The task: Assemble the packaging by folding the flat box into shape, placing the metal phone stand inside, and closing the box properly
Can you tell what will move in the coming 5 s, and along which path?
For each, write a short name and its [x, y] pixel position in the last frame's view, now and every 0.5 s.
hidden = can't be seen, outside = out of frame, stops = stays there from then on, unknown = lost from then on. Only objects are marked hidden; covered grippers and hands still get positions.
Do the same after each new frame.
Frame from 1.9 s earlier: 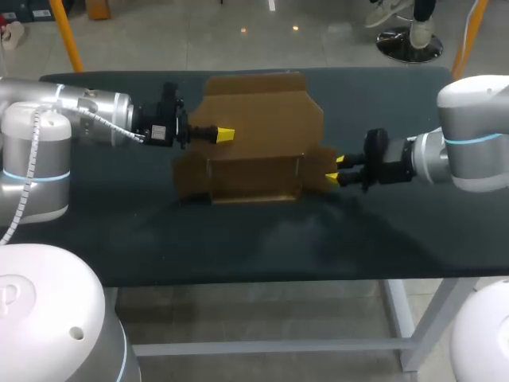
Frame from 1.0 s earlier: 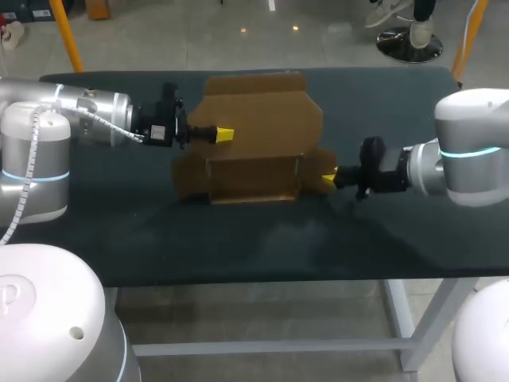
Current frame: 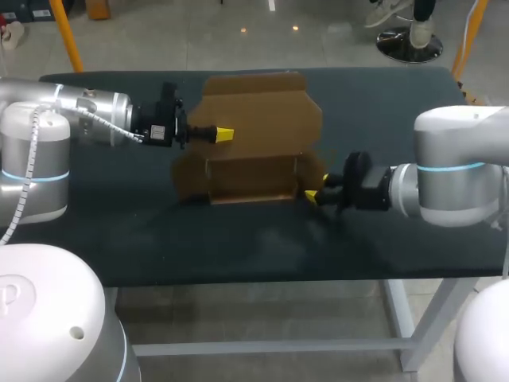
robot's right gripper: [316, 187] [310, 194] [300, 196] [304, 203] [322, 207] [325, 189] [316, 180] [309, 179] [306, 180] stops

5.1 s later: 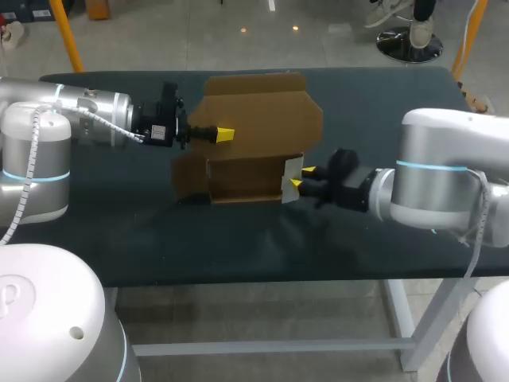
cardboard box: [250, 144] [250, 144] [250, 144] [250, 144] [250, 144] [250, 143] [252, 142] [258, 145] [265, 149] [272, 150] [279, 151]
robot's left gripper: [226, 133] [226, 133] [226, 133] [226, 133] [226, 133] [227, 133] [227, 134] [218, 128] [194, 132] [171, 139] [159, 153]
robot's right gripper: [303, 178] [301, 176] [300, 176] [299, 175] [300, 174] [301, 172] [302, 170] [304, 172] [311, 170] stops

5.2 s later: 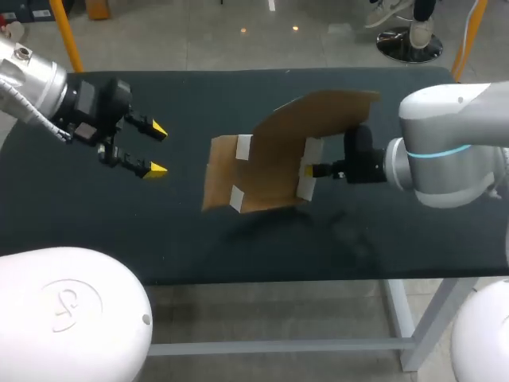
cardboard box: [282, 151] [280, 146] [279, 141] [273, 140] [268, 145] [261, 154] [257, 159] [256, 161] [254, 166] [253, 170] [251, 170]
robot's left gripper: [158, 151] [158, 150] [158, 155] [158, 159] [158, 164] [160, 169] stops
robot's right gripper: [312, 171] [317, 172] [319, 177] [322, 181] [319, 187] [317, 194] [317, 197] [316, 198] [315, 203] [313, 204] [310, 203]

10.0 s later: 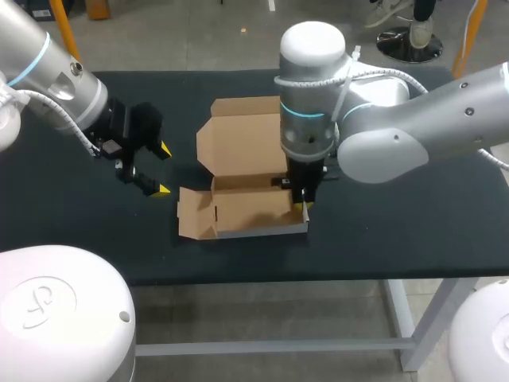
robot's left gripper: [162, 171] [162, 171] [162, 171] [160, 170] [157, 182] [155, 182] [161, 196] [172, 202] [184, 204] [190, 198] [203, 190]

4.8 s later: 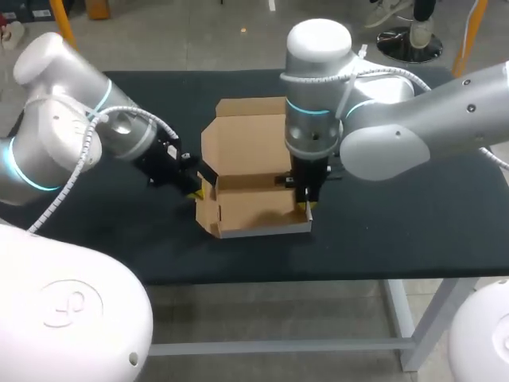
robot's left gripper: [198, 193] [210, 189] [191, 188] [161, 198] [163, 205] [171, 212] [179, 210] [187, 206] [194, 207] [198, 204] [198, 205]

